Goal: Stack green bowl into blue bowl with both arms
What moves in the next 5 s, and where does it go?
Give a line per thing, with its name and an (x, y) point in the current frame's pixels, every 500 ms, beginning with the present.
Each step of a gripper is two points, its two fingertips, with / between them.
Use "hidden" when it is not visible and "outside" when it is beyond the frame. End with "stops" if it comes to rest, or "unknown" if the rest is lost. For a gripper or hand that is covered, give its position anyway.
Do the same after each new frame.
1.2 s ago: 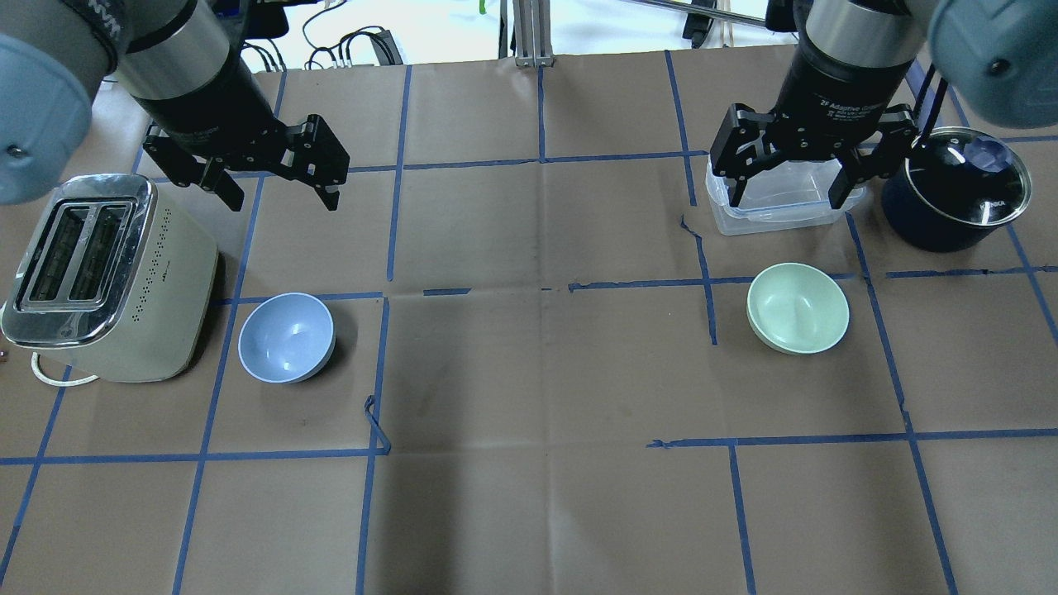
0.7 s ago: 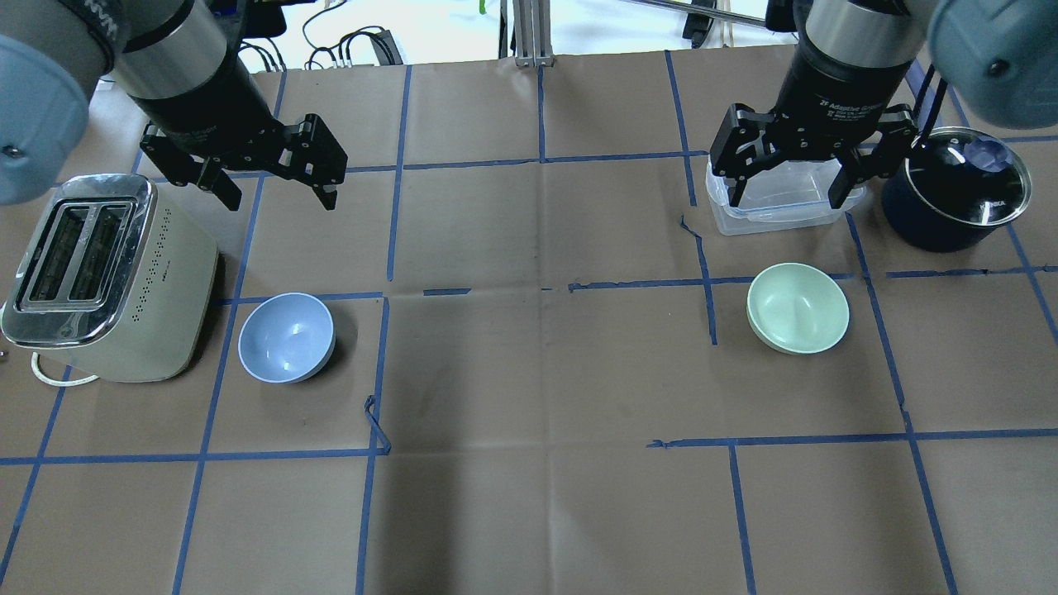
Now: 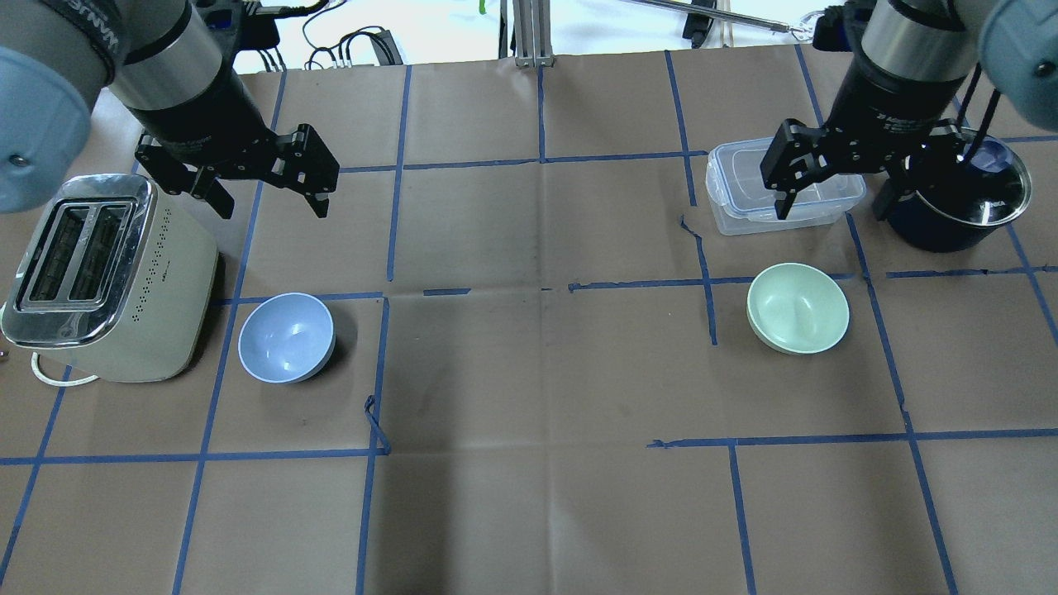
blue bowl: (286, 337) (286, 337) (286, 337) (286, 337) (320, 318) (359, 296) (410, 274) (505, 267) (529, 275) stops
green bowl: (797, 307) (797, 307) (797, 307) (797, 307) (801, 306) (806, 305) (813, 297) (840, 240) (852, 208) (800, 202) (666, 203)
robot's left gripper: (234, 215)/(321, 213) (237, 266)/(313, 264) (266, 325)/(330, 327) (290, 353)/(344, 356) (312, 355)/(336, 356) (344, 326)/(346, 327) (463, 273)/(465, 273) (551, 274)/(554, 275) (552, 277)/(569, 283) (464, 238)/(524, 254) (344, 205)/(423, 217)
robot's right gripper: (783, 214)/(873, 215) (868, 242)/(951, 241) (865, 281)/(939, 279) (829, 315)/(894, 313) (822, 327)/(881, 326) (844, 326)/(852, 326) (861, 293)/(864, 293) (896, 232)/(899, 232) (913, 201)/(916, 201) (876, 202)/(879, 203) (737, 204)/(740, 204)

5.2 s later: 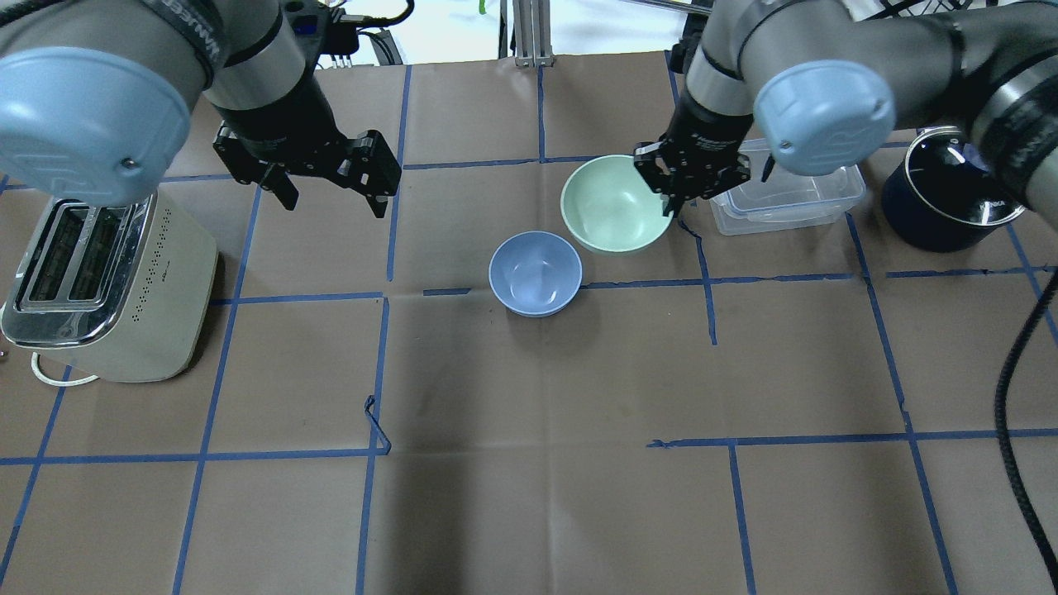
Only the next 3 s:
green bowl: (615, 203) (532, 227) (532, 262) (531, 259) (535, 265) stops
robot's left gripper: (304, 205)/(386, 212) (273, 207)/(357, 210) stops
robot's right gripper: (676, 210)/(679, 210) (581, 234)/(584, 235) (578, 269)/(581, 269) (577, 264)/(581, 265) (562, 235)/(610, 245) (612, 184)/(684, 197) (711, 186)/(798, 188)

